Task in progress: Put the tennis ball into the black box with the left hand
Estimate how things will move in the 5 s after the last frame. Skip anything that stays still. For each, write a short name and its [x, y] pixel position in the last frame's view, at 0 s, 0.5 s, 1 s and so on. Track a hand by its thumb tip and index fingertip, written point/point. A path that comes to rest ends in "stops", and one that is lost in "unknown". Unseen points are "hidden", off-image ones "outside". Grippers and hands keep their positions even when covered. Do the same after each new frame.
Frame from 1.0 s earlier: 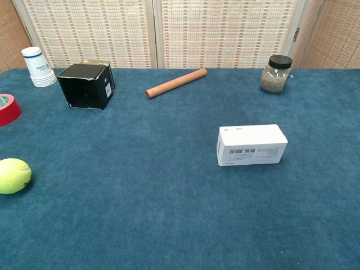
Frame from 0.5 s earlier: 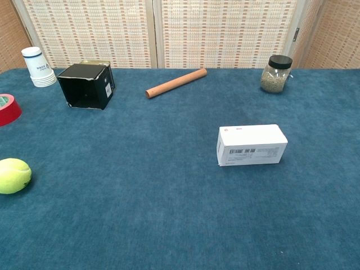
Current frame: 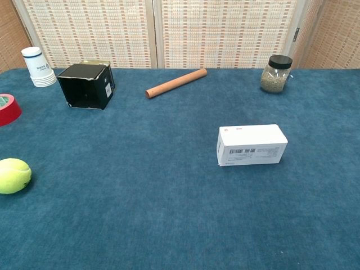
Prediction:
yellow tennis ball: [12, 176] [12, 176] [12, 176] [12, 176] [12, 176] [12, 176] [12, 176] [24, 163] [42, 148] [62, 130] [71, 125]
left robot hand: outside outside outside outside outside outside [13, 201]/[7, 200] [26, 186]/[18, 184] [48, 166]/[39, 165] [66, 149]/[57, 148] [78, 139]/[69, 140]

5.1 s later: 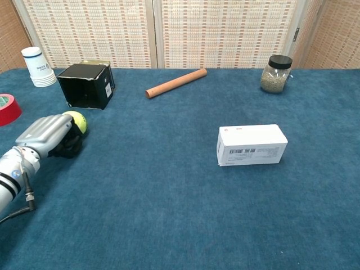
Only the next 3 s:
yellow tennis ball: [73, 124] [91, 105] [85, 91] stops
left robot hand: [80, 138]/[71, 138] [92, 123]/[87, 121] [96, 111]/[95, 86] [70, 117]/[70, 89] [18, 116]/[20, 83] outside outside

